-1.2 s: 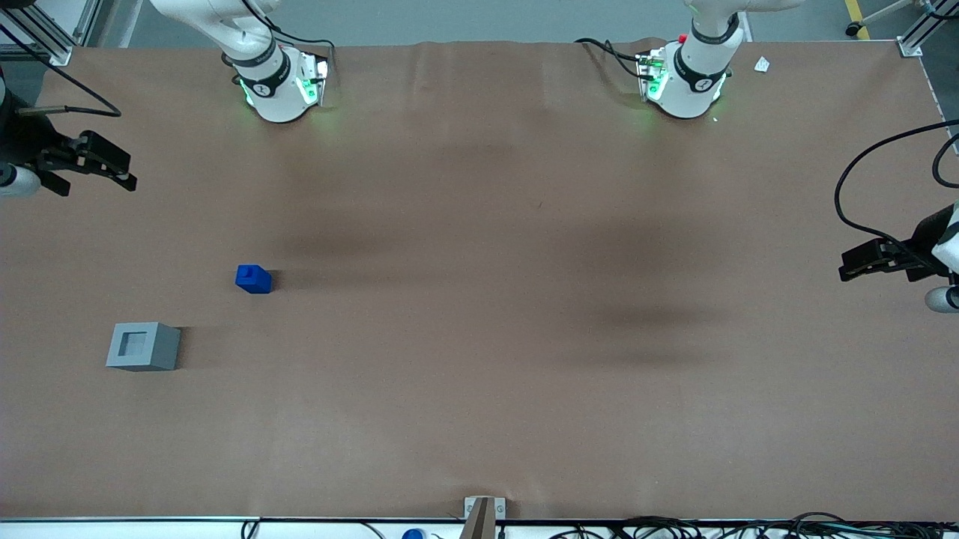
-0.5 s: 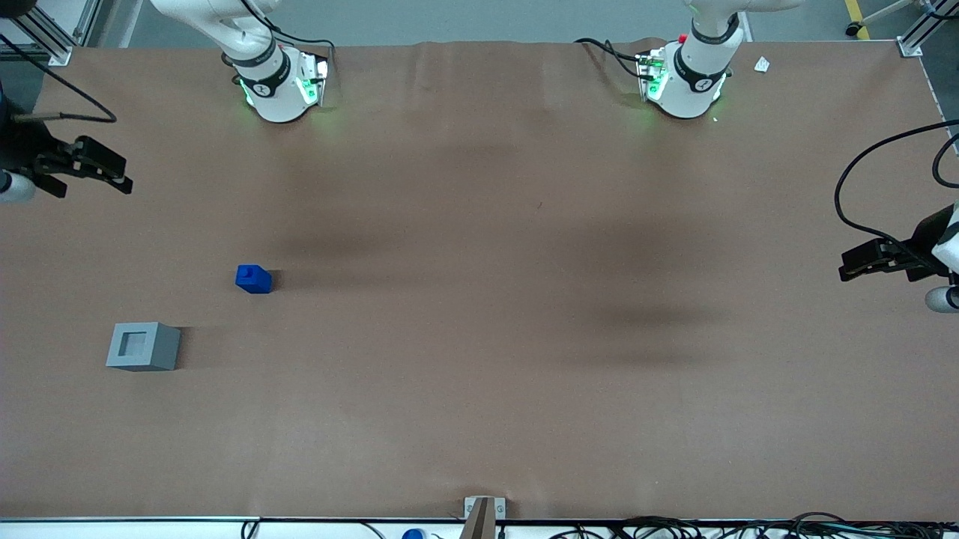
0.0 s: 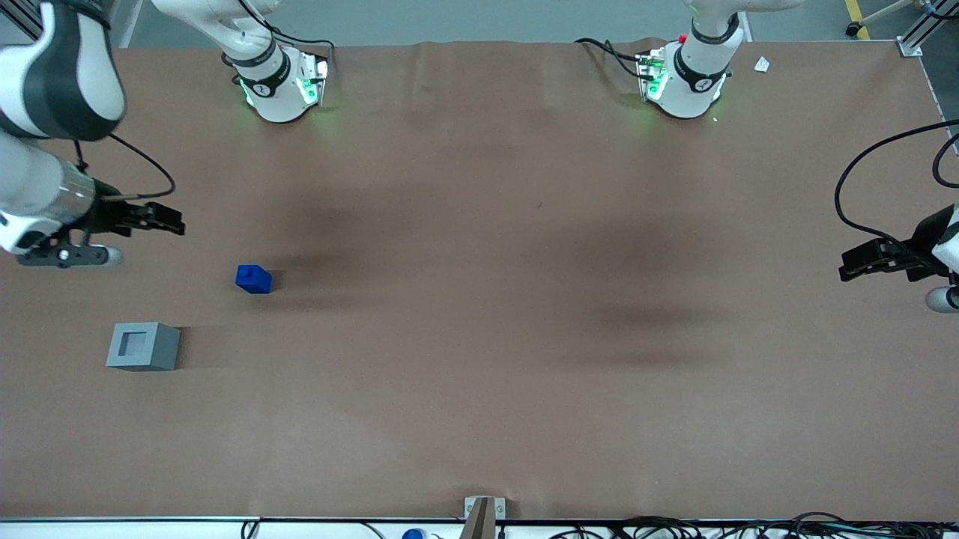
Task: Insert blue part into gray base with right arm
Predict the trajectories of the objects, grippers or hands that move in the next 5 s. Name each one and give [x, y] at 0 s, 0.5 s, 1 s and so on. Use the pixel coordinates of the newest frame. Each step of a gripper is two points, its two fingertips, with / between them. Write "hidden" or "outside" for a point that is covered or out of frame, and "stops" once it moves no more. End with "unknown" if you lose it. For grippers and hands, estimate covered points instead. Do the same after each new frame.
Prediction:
blue part: [253, 279] [253, 279] [253, 279] [252, 280] [230, 283] [168, 294] [118, 312] [117, 323] [116, 333] stops
gripper: [134, 232]/[182, 230] [196, 256]/[237, 253] [217, 270]/[252, 267] [232, 279]/[260, 277] [234, 281]/[255, 279] [145, 292]/[169, 293] [86, 324]/[111, 325] [100, 335]/[124, 335] stops

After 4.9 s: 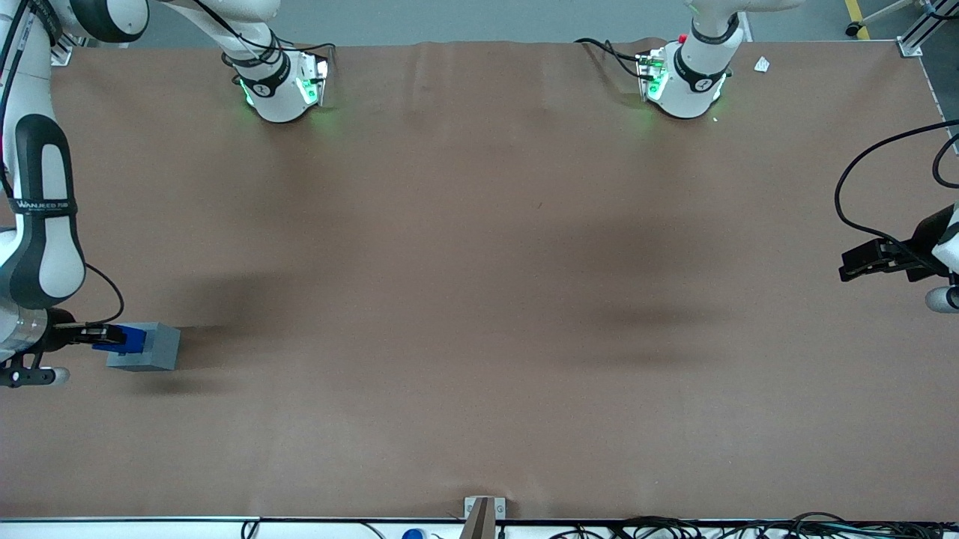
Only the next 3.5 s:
gripper: [100, 340]/[124, 340] [101, 340]/[124, 340] [103, 341]/[126, 341] [105, 344]/[128, 343] [97, 345]/[131, 344] [73, 333]/[121, 331] [35, 256]/[96, 248] [57, 198]/[118, 189]

